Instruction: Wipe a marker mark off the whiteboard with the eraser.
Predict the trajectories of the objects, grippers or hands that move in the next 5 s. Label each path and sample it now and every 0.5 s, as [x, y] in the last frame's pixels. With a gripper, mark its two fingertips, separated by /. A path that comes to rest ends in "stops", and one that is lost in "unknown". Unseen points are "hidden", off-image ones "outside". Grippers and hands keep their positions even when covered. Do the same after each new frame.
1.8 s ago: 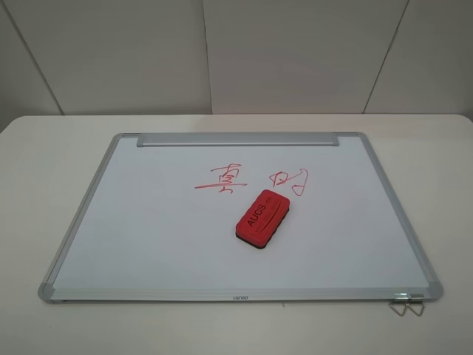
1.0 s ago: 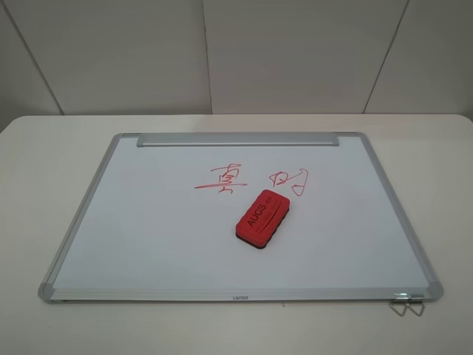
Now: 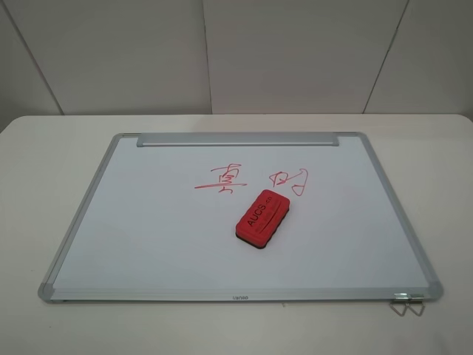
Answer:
red whiteboard eraser: [263, 218] [263, 218] [263, 218] [263, 218] [263, 218] [263, 218] [263, 217] [262, 200] [261, 183] [247, 176] [222, 179]
black robot gripper: outside [324, 163]/[384, 177] [280, 169]/[337, 184] [249, 182]/[302, 196] [245, 199]/[297, 211] [241, 204]/[291, 219] [237, 209]/[285, 224] [238, 196]/[282, 202] [239, 184]/[278, 180] [228, 180]/[261, 169] [206, 187]/[233, 170]

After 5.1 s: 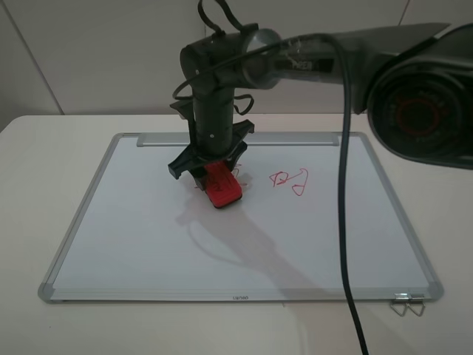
red whiteboard eraser: [219, 183] [209, 191] [218, 186] [216, 184] [214, 182] [204, 188] [225, 175] [250, 162] [238, 170] [217, 182] [199, 195]
black robot gripper: [202, 190]/[230, 173] [194, 199]/[221, 182] [202, 194]/[230, 177] [200, 192]/[228, 176] [199, 190]/[226, 174] [188, 197]/[215, 180] [210, 181]/[237, 169] [234, 168]/[262, 158] [221, 176]/[250, 165] [200, 189]/[228, 175] [181, 204]/[211, 185]

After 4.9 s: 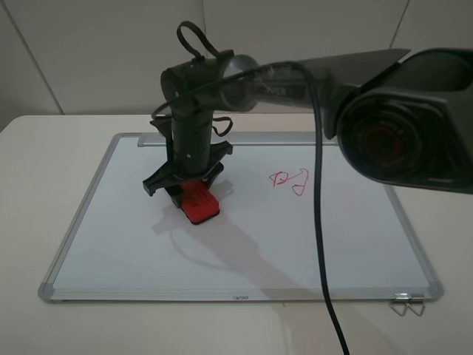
red whiteboard eraser: [197, 199] [213, 173] [300, 186] [377, 223] [386, 238] [390, 248] [389, 255] stops
black robot gripper: [178, 208]/[208, 189] [194, 182]/[226, 165] [279, 192]/[316, 183] [353, 221]/[394, 218] [362, 235]/[404, 233] [365, 245]/[408, 243] [363, 253]/[410, 249] [361, 259]/[416, 254] [388, 230]/[451, 232] outside outside

